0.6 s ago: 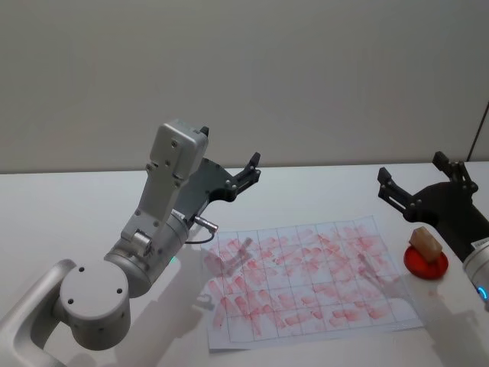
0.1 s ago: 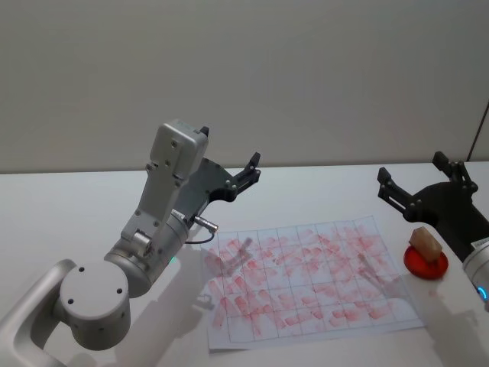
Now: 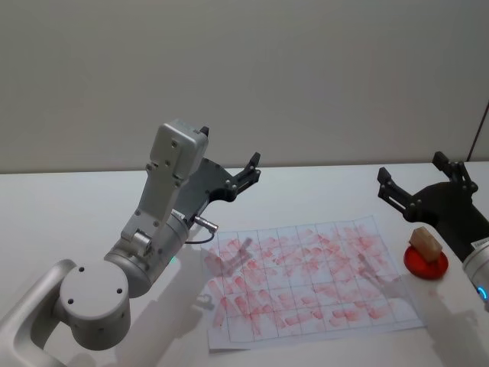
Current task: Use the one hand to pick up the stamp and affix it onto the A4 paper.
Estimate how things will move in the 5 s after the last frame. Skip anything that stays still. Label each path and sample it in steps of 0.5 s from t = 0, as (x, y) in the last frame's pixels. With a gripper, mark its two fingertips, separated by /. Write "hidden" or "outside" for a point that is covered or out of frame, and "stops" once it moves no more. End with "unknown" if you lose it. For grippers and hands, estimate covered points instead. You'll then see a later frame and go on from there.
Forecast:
wooden stamp: (426, 244) (426, 244) (426, 244) (426, 244) (426, 244) (426, 244) (426, 244) (424, 244) (421, 239) (400, 225) (360, 205)
robot's right gripper: (381, 175)/(433, 159) (383, 178)/(434, 162) (407, 215)/(459, 202) (437, 253)/outside (433, 252)/(484, 239) (413, 245)/(459, 230) (402, 242)/(439, 229) (407, 237)/(425, 231) (411, 236)/(420, 233) (392, 214)/(402, 210) (349, 197)/(358, 191)

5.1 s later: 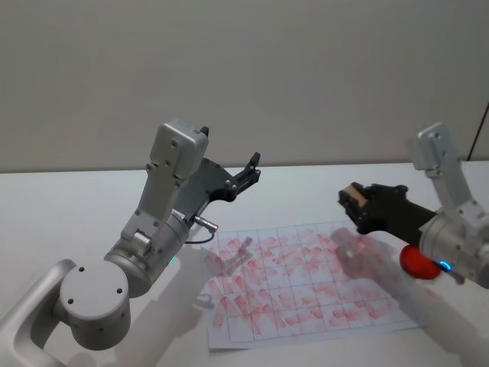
wooden stamp: (355, 202) (321, 234) (313, 245) (311, 251) (319, 249) (348, 237) (382, 229) (403, 234) (424, 238) (424, 241) (419, 245)
robot's right gripper: (343, 198)/(351, 192) (306, 226)/(313, 219) (302, 262)/(309, 255) (300, 254)/(306, 247) (303, 249)/(310, 241) (333, 233)/(341, 227) (386, 221)/(395, 215) (416, 228)/(426, 223) (418, 233)/(428, 229) (412, 236)/(421, 231) (400, 240)/(423, 228)

